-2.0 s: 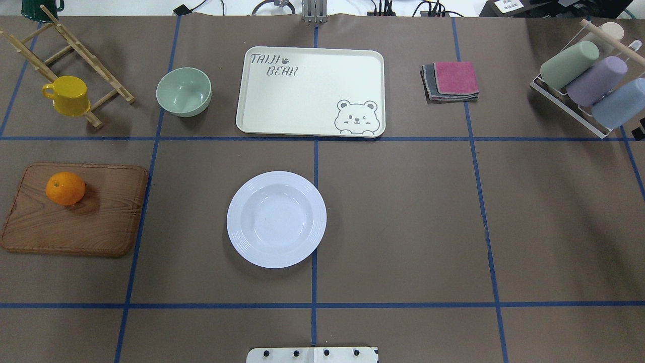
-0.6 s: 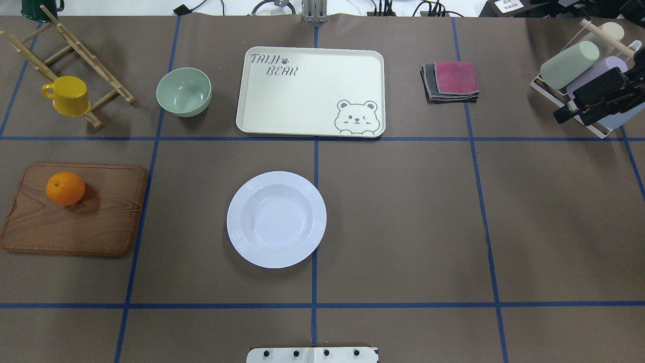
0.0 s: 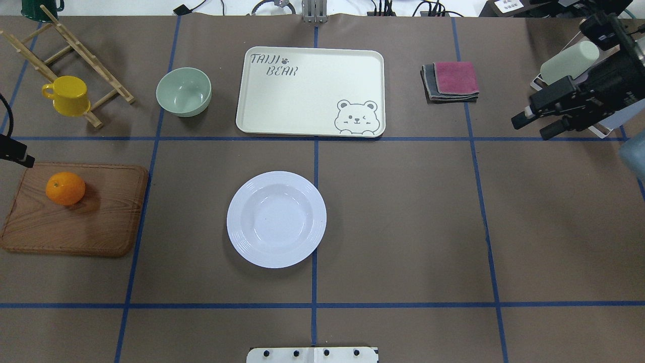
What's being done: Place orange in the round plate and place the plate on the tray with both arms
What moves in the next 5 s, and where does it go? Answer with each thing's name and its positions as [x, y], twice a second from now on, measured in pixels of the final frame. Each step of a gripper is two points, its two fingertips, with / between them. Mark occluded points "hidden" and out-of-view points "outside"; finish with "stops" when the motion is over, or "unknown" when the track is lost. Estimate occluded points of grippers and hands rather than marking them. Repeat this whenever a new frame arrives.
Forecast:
orange: [66, 189] [66, 189] [66, 189] [66, 189] [66, 189] [66, 189] [79, 187] [125, 183] [176, 178] [227, 185] [259, 210]
robot's left gripper: outside/[29, 163] [4, 166]/[44, 165] [33, 171]/[71, 169] [40, 176]/[78, 174] [42, 181]/[79, 179] [47, 185]/[82, 182] [64, 185]/[95, 183] [96, 167]/[125, 162] [160, 159]/[190, 150] [209, 185]/[240, 177] [236, 209]/[269, 201]
robot's right gripper: [513, 127]/[540, 137] [423, 157]/[450, 173] [384, 175]/[411, 192] [359, 183]/[386, 200] [345, 188]/[372, 204] [344, 188]/[371, 204] [343, 187]/[371, 204] [328, 172]/[355, 189] [313, 162]/[341, 180] [317, 185]/[343, 200] [319, 198]/[345, 212]

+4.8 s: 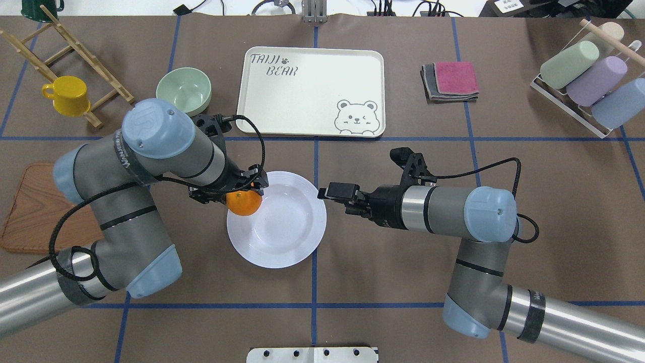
orange: [244, 199] [277, 222] [273, 215] [271, 213] [271, 214] [271, 214] [269, 213] [256, 210] [249, 199] [248, 158] [254, 115]
white round plate: [276, 219] [276, 219] [276, 219] [276, 219] [276, 219] [276, 219] [274, 218] [262, 214] [260, 205] [259, 165] [265, 124]
robot's left gripper: [227, 199]/[258, 191] [239, 214]/[272, 206] [227, 202]/[266, 194] [193, 187]/[235, 181] [180, 182]/[222, 176] [175, 181]/[217, 176] [171, 181]/[213, 175] [164, 174]/[205, 167] [134, 161]/[175, 157] [93, 150]/[134, 150] [54, 140]/[95, 147]
robot's right gripper: [319, 194]/[345, 208] [319, 203]/[345, 216] [317, 209]/[343, 222] [314, 214]/[340, 227] [305, 217]/[332, 229] [295, 217]/[322, 228] [292, 217]/[316, 227] [292, 214]/[300, 219] [291, 210]/[293, 210] [282, 187]/[283, 188] [299, 132]/[300, 133]

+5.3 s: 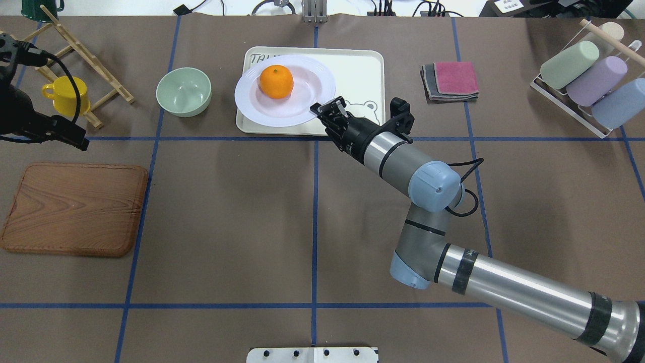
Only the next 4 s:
orange: [276, 82] [288, 76] [301, 82] stops
white round plate: [285, 90] [295, 84] [307, 90] stops
robot's left gripper: [43, 138]/[85, 146] [42, 139]/[83, 146] [42, 139]/[83, 146] [42, 139]/[83, 146] [39, 140]/[80, 148] outside/[39, 160] outside outside outside
robot's right gripper: [313, 108]/[313, 109] [316, 100]/[317, 101] [326, 106]/[327, 107] [325, 112]/[339, 126] [369, 107]/[405, 114] [467, 80]/[504, 81] [597, 121]/[635, 118] outside outside

